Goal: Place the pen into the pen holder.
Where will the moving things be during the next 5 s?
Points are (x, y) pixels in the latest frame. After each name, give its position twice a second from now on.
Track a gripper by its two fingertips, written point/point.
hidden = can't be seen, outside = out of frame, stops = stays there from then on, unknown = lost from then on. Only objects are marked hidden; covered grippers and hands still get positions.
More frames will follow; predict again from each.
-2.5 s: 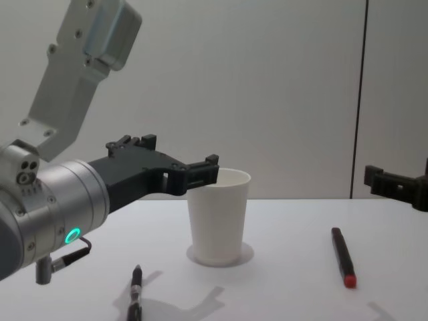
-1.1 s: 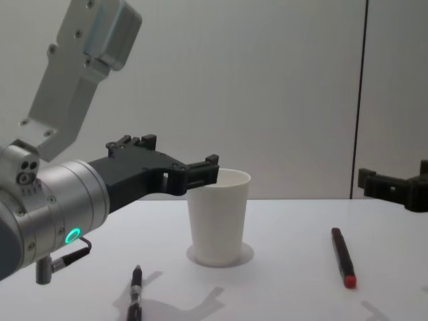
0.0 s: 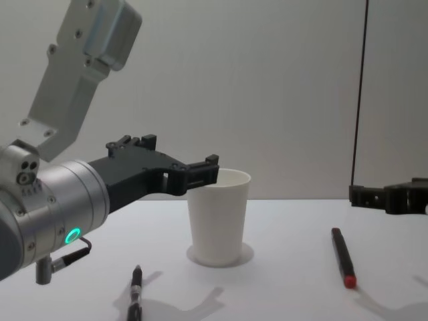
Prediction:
right gripper: (353, 194)/(416, 185) (350, 199)/(412, 191) (346, 204)/(407, 198) (342, 209)/(403, 204) (342, 210)/(403, 205) (342, 210)/(403, 206) (339, 212)/(400, 208) (332, 219)/(394, 217) (326, 229)/(388, 228) (317, 233)/(378, 233) (309, 236)/(370, 238)

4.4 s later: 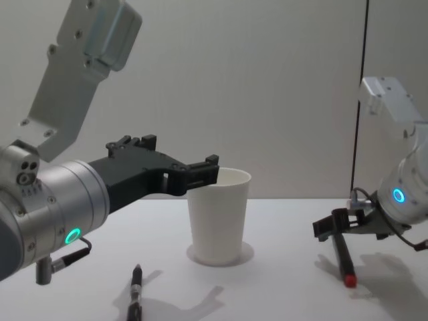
black marker with red ends: (343, 257) (343, 257) (343, 257) (343, 257) (343, 257) (342, 257) (344, 258) (346, 246) (345, 218) (340, 184) (329, 145)
right gripper: (318, 232)/(380, 232) (310, 236)/(371, 237) (306, 236)/(367, 238) (303, 237)/(362, 239) (309, 239)/(356, 241) (320, 244)/(343, 245) (329, 247)/(341, 245) (330, 233)/(341, 230) (329, 202)/(339, 199) (324, 169)/(335, 165) (315, 133)/(326, 129)

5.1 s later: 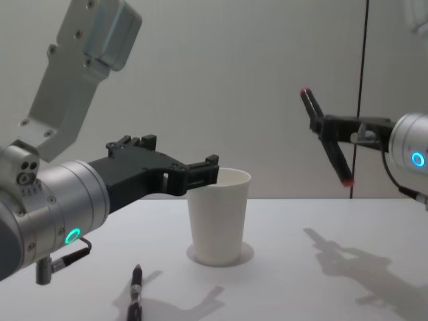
black marker with red ends: (327, 137) (316, 93) (306, 70) (301, 68) (297, 68) (284, 72) (271, 78) (258, 84) (247, 90) (241, 96) (239, 103)
right gripper: (313, 125)/(324, 121) (302, 80)/(314, 76) (294, 58)/(308, 51) (290, 55)/(306, 49) (286, 57)/(302, 51) (274, 62)/(289, 56) (261, 68)/(276, 62) (248, 74)/(263, 68) (237, 80)/(253, 74) (232, 86)/(247, 81) (229, 93)/(243, 88)

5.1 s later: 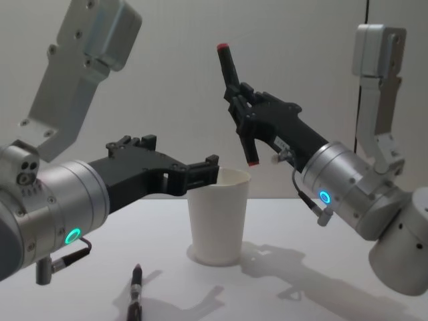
black marker with red ends: (238, 104) (238, 108) (233, 109) (231, 110) (229, 111) (227, 111) (225, 111) (222, 112) (207, 160) (201, 192) (212, 197)
right gripper: (228, 94)/(243, 89) (227, 98)/(242, 93) (223, 99)/(238, 94) (221, 99)/(236, 95) (219, 100)/(234, 95) (217, 100)/(232, 96) (215, 100)/(229, 96) (211, 101)/(226, 96) (203, 102)/(231, 97) (198, 102)/(236, 97) (197, 102)/(243, 96)

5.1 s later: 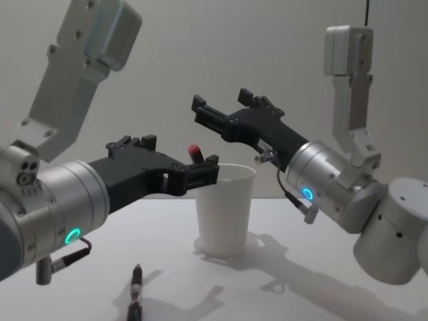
right gripper: (197, 102)/(244, 96) (201, 98)/(249, 90) (213, 94)/(261, 86) (236, 93)/(284, 86) (263, 97)/(310, 90) (290, 105)/(339, 97) (315, 118)/(364, 109) (332, 130)/(383, 120) (338, 133)/(389, 123) stops

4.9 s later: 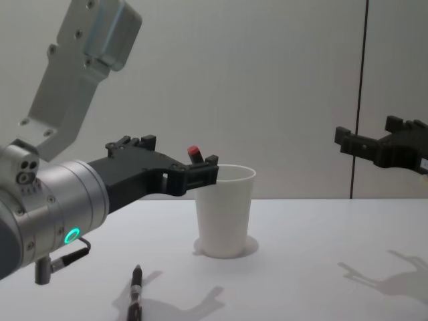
left gripper: (150, 142)/(213, 164) (145, 148)/(208, 169) (140, 152)/(203, 173) (134, 170)/(196, 185) (127, 188)/(189, 198) (121, 206)/(182, 213) (114, 227)/(176, 235) (107, 242)/(169, 253) (101, 253)/(163, 266) (98, 268)/(160, 282) (100, 275)/(162, 290)

